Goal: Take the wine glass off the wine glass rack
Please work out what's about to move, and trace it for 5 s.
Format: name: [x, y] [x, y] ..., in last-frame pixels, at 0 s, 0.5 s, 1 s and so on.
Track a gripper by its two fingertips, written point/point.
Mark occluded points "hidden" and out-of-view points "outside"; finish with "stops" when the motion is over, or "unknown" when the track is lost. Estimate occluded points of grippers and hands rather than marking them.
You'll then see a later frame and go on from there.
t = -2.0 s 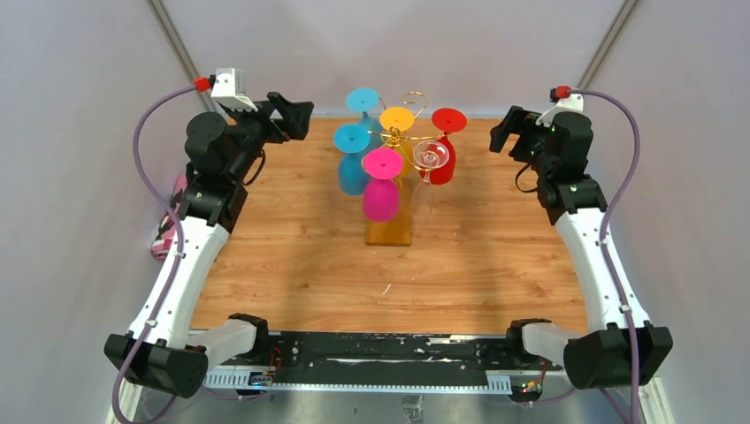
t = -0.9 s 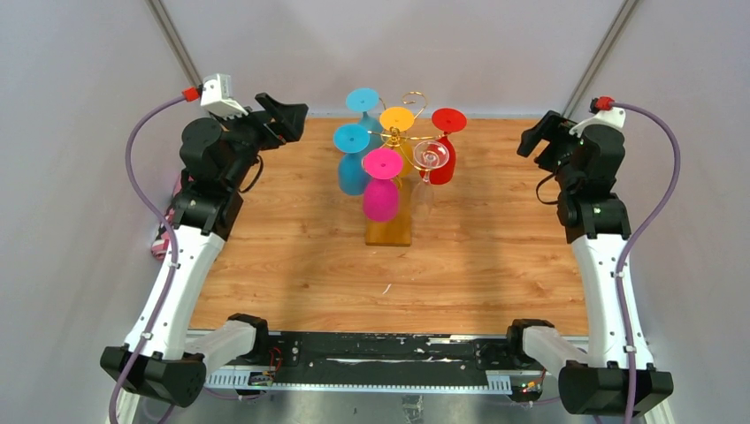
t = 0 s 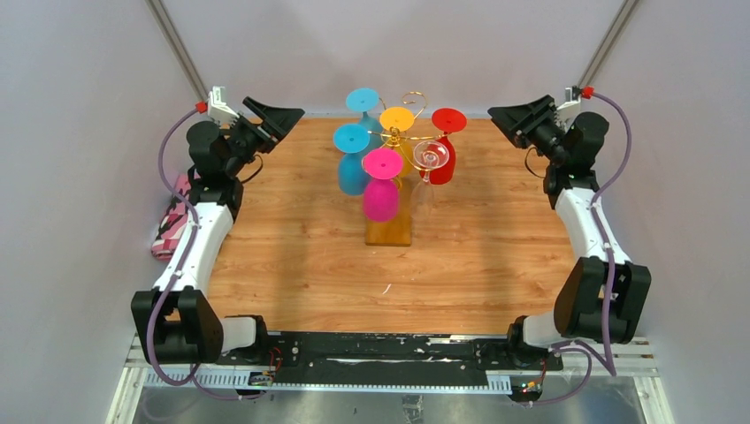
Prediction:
red wine glass: [443, 149] [443, 149] [443, 149] [439, 140] [442, 140] [442, 146] [431, 148] [430, 135] [471, 129] [519, 117] [485, 93]
robot's left gripper: [288, 124]/[301, 110] [289, 126]/[301, 113] [289, 129]/[302, 116] [289, 130]/[302, 117] [289, 131]/[302, 118] [290, 132]/[302, 118] [291, 132]/[302, 119] [291, 133]/[303, 120] [287, 134]/[302, 121] [290, 100]/[307, 99] [333, 101]/[339, 121]
robot's right gripper: [489, 110]/[492, 117] [463, 110]/[465, 116] [453, 111]/[454, 117] [454, 117]/[454, 118] [454, 119]/[454, 119] [455, 121]/[455, 121] [438, 123]/[438, 123] [439, 110]/[439, 110] [482, 105]/[482, 105] [533, 104]/[533, 104] [518, 86]/[518, 86]

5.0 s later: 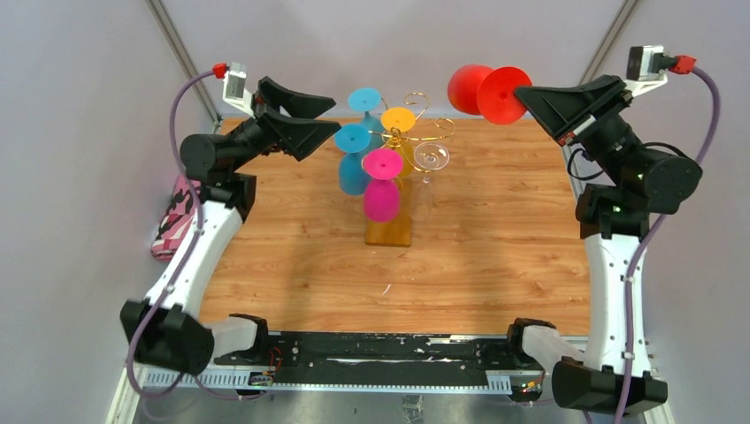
red wine glass: [484, 93] [409, 110] [382, 113] [360, 117] [342, 120] [299, 76] [258, 34] [263, 116] [269, 154] stops
robot's left gripper: [334, 101]/[339, 121] [347, 98]/[337, 116] [342, 104]/[331, 126] [332, 120]/[324, 134] [320, 140]/[319, 141] [291, 93]/[291, 93] [257, 41]/[258, 40] [272, 128]/[273, 128] [280, 148]/[281, 147] [275, 152]/[287, 149] [258, 125]/[278, 120]
robot's right gripper: [517, 86]/[517, 86] [454, 103]/[454, 103] [423, 106]/[423, 106] [414, 102]/[414, 102] [402, 105]/[402, 105] [425, 101]/[406, 98] [465, 108]/[468, 102] [456, 123]/[469, 122] [454, 127]/[467, 126] stops

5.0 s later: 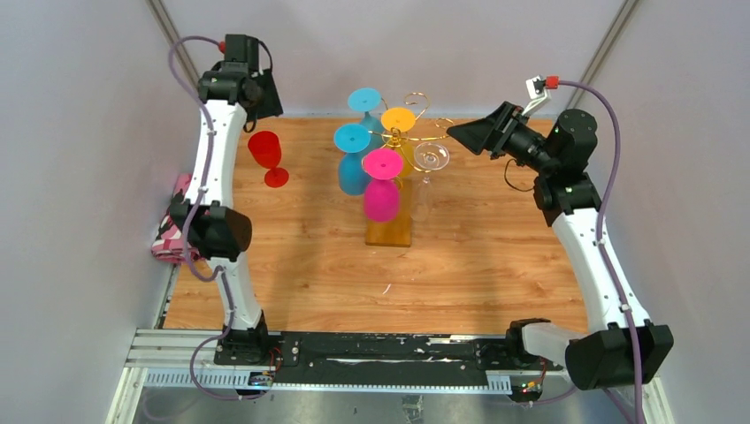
clear wine glass: [427, 183] [427, 183] [427, 183] [427, 183] [422, 179] [421, 176] [419, 179] [416, 184] [421, 176] [445, 168] [484, 166]
robot's left gripper: [255, 119]/[276, 114] [261, 108]/[286, 102] [285, 125]/[306, 122] [283, 128]/[304, 125] [281, 129]/[303, 125] [280, 129]/[302, 125] [280, 129]/[302, 126] [280, 134]/[302, 131] [280, 134]/[302, 131] [281, 135]/[303, 132] [289, 136]/[311, 133]
robot's right gripper: [449, 128]/[462, 129] [447, 127]/[457, 130] [452, 147]/[459, 149] [443, 150]/[447, 154] [439, 152]/[440, 153] [440, 153]/[440, 153] [441, 153]/[441, 153] [428, 162]/[428, 162] [428, 147]/[428, 147] [459, 140]/[459, 140] [509, 152]/[509, 152]

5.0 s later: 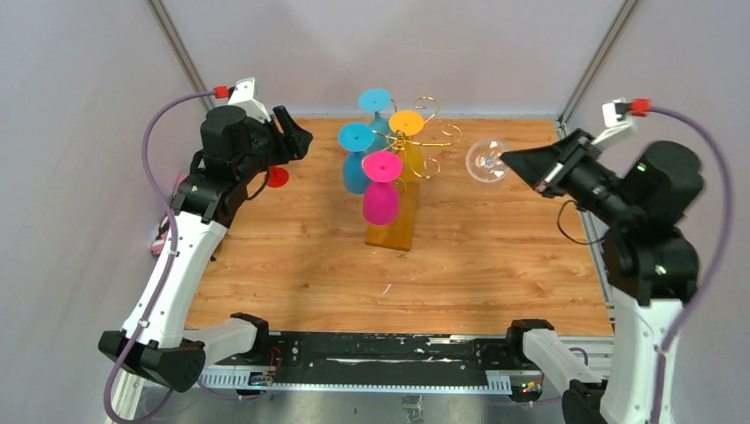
clear wine glass: [484, 169] [476, 101] [447, 86] [395, 101] [371, 106] [366, 105] [368, 114] [353, 127] [347, 129] [251, 57] [215, 129]
robot's left gripper: [288, 137]/[310, 133] [301, 89]/[327, 96] [319, 90]/[327, 106] [319, 88]/[311, 106] [321, 95]/[312, 113] [317, 89]/[308, 105] [323, 103]/[314, 116] [308, 128]/[295, 152] [304, 140]/[300, 145] [232, 68]/[235, 69] [210, 130]/[216, 127]
robot's right gripper: [504, 155]/[504, 155] [501, 87]/[501, 87] [503, 80]/[503, 80] [446, 90]/[446, 90] [428, 93]/[428, 93] [436, 100]/[436, 100] [421, 98]/[421, 98] [422, 106]/[422, 106] [418, 105]/[416, 105] [466, 109]/[446, 99] [462, 124]/[461, 116]

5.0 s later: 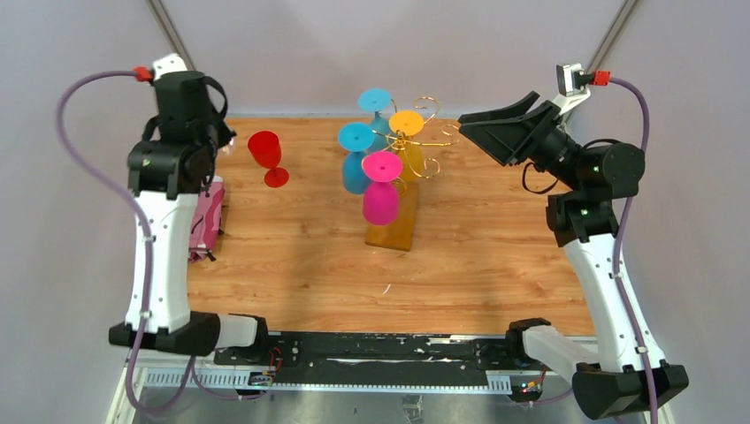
clear wine glass: [214, 131] [222, 170] [237, 176] stops
robot's left gripper: [210, 129]/[215, 126] [225, 159]/[230, 157] [235, 159]/[240, 157] [240, 164]/[244, 162] [229, 158]/[246, 149] [209, 129]/[227, 119] [268, 125]/[282, 124] [278, 132]/[290, 131] [282, 136]/[294, 134] stops
robot's right gripper: [462, 124]/[461, 116] [446, 126]/[449, 125] [443, 126]/[447, 126] [442, 128]/[446, 128] [440, 131]/[444, 132] [440, 135]/[444, 136] [405, 176]/[408, 173] [393, 155]/[402, 152] [393, 160]/[403, 159] [394, 162]/[399, 161] [392, 161]/[394, 161]

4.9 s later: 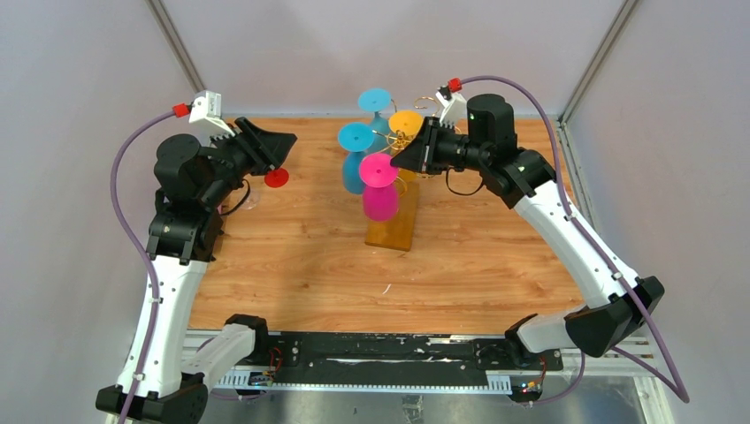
pink wine glass: [379, 187] [381, 184] [379, 189] [379, 191] [381, 190] [376, 186] [371, 183] [384, 169] [395, 172] [399, 183] [414, 176]
robot's left gripper: [282, 137]/[294, 134] [284, 140]/[296, 138] [285, 142]/[297, 139] [286, 142]/[297, 139] [287, 142]/[297, 140] [287, 142]/[297, 140] [287, 142]/[298, 140] [290, 144]/[300, 142] [291, 143]/[301, 141] [293, 142]/[303, 140] [306, 146]/[318, 145]
robot's right gripper: [392, 161]/[394, 161] [391, 160]/[391, 160] [390, 162]/[390, 162] [391, 164]/[391, 164] [390, 165]/[390, 165] [385, 167]/[385, 167] [381, 161]/[381, 161] [392, 149]/[392, 149] [408, 150]/[408, 150] [419, 161]/[419, 161] [436, 172]/[436, 172]

